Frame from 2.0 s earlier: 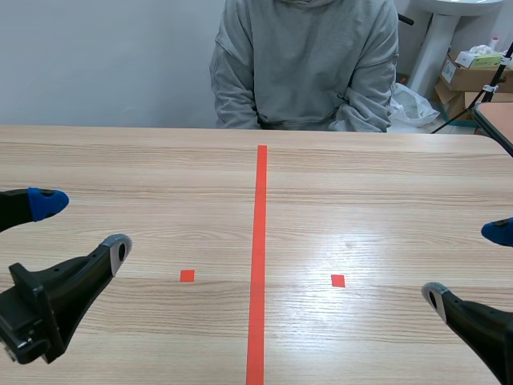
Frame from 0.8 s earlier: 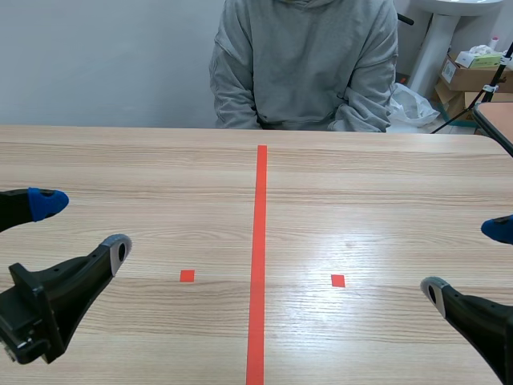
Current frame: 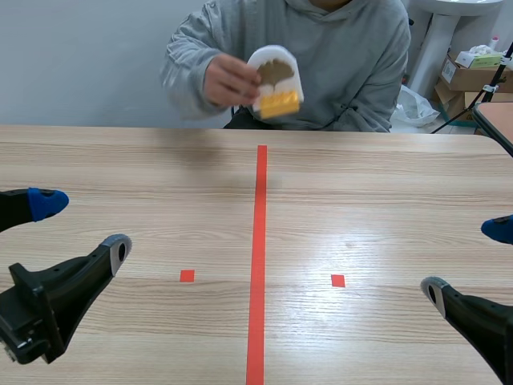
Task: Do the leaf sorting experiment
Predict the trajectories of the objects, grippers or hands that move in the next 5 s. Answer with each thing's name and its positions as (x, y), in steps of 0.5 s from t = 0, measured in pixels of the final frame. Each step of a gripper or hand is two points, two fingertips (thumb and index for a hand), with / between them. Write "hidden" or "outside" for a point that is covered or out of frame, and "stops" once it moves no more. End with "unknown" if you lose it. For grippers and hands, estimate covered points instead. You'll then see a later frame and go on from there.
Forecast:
white ginkgo leaf card with yellow brick: (275, 82) (265, 240) (263, 249) stops
hand on the left: (256, 73)/(260, 79) (243, 218)/(247, 231) (249, 125)/(256, 148) (274, 95)/(277, 106) outside outside outside outside outside outside (276, 129)/(268, 133)
robot's right gripper: (430, 284)/(482, 231) (430, 284)/(482, 231) (430, 284)/(482, 231) (430, 284)/(482, 231) (430, 284)/(482, 231) (430, 284)/(482, 231) (430, 284)/(482, 231) (430, 284)/(482, 231) (431, 288)/(482, 234) (458, 221)/(506, 172) (386, 244)/(415, 195)

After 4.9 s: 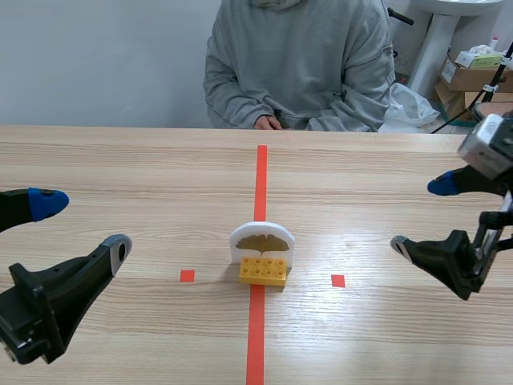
white ginkgo leaf card with yellow brick: (262, 253) (262, 253) (262, 253) (262, 253) (262, 254) (261, 259) (261, 259) (256, 252) (359, 205) (427, 192) (461, 188)
hand on the left: (281, 129)/(274, 133) (253, 128)/(245, 133) outside outside outside outside outside outside outside outside outside
robot's right gripper: (397, 240)/(429, 191) (343, 211)/(364, 172) (294, 257)/(311, 203) (266, 282)/(274, 223) (267, 278)/(270, 234) (268, 256)/(269, 246) (269, 251)/(269, 247) (265, 241)/(266, 238) (363, 195)/(365, 193) (438, 188)/(440, 187) (470, 185)/(473, 185)

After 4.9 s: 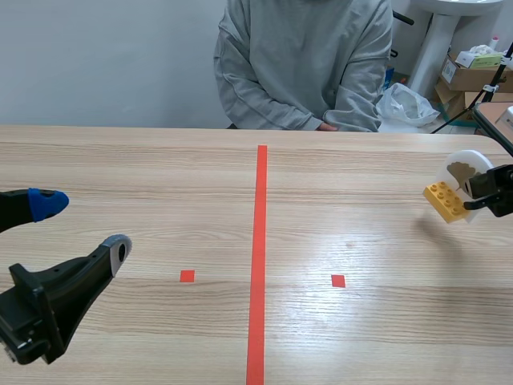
white ginkgo leaf card with yellow brick: (460, 186) (464, 198) (470, 208) (476, 213) stops
hand on the left: outside outside outside outside outside outside outside outside outside (273, 246)/(251, 245) (280, 187)/(257, 182)
robot's right gripper: (466, 182)/(469, 181) (468, 200)/(471, 199) (474, 200)/(479, 199) (460, 208)/(490, 204) (441, 216)/(494, 208) (480, 181)/outside (433, 205)/(479, 166) (381, 220)/(426, 171) (358, 268)/(399, 212) (382, 275)/(425, 226) (382, 272)/(424, 226)

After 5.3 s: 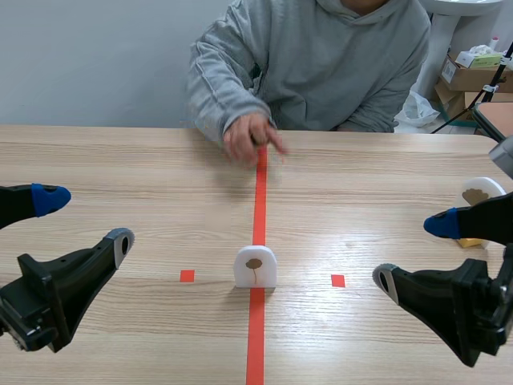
hand on the left: (285, 152)/(261, 144) (281, 112)/(281, 127) outside outside outside outside outside outside outside outside outside
hand on the right: outside outside outside outside outside outside outside outside outside (240, 127)/(236, 134) (212, 87)/(212, 96)
robot's right gripper: (382, 273)/(425, 227) (382, 273)/(425, 227) (382, 273)/(425, 227) (382, 272)/(424, 227) (383, 277)/(425, 231) (389, 290)/(431, 239) (392, 247)/(437, 197) (352, 247)/(384, 199) (320, 278)/(334, 215) (272, 296)/(282, 233) (252, 300)/(259, 258)

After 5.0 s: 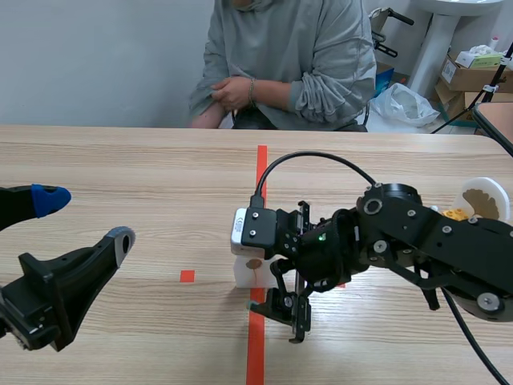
white card with small round leaf: (256, 267) (253, 273) (289, 245) (325, 218) (421, 212) (492, 239) (510, 275) hidden hidden hidden (511, 286)
hand on the right: (212, 87)/(212, 96) (207, 127)/(208, 134) (205, 126)/(207, 134) (204, 126)/(205, 134) (205, 126)/(206, 134) outside outside outside outside outside outside
robot's right gripper: (252, 300)/(259, 258) (256, 277)/(256, 272) (255, 274)/(255, 270) (306, 224)/(308, 221) (441, 207)/(445, 206) (502, 242)/(506, 242) outside (506, 276)/outside (478, 275)/outside (493, 225)/outside (473, 210)/outside

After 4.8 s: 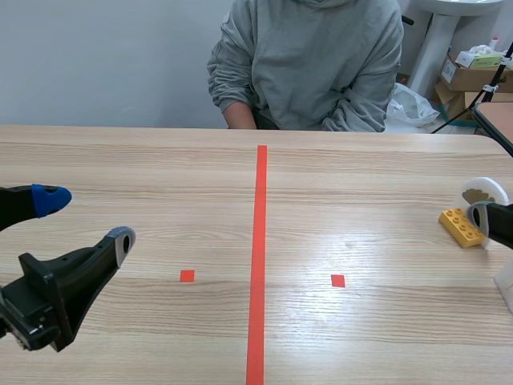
white fern leaf card: hidden hidden (282, 102) (260, 224) (256, 257) stops
hand on the left: outside outside (277, 108)/(277, 119) (276, 221)/(247, 224) (281, 262)/(240, 254) (283, 133)/(274, 139) outside outside outside outside outside
robot's left gripper: (73, 198)/(127, 228) (76, 217)/(129, 249) (88, 227)/(137, 263) (90, 230)/(139, 263) (90, 229)/(139, 260) (90, 229)/(139, 260) (90, 225)/(138, 256) (90, 227)/(138, 260) (90, 227)/(138, 260) (90, 234)/(138, 269) (96, 205)/(141, 244)
robot's right gripper: (475, 210)/outside (446, 202)/(491, 165) (426, 220)/(468, 183) (428, 227)/(471, 187) (431, 232)/(474, 193) stops

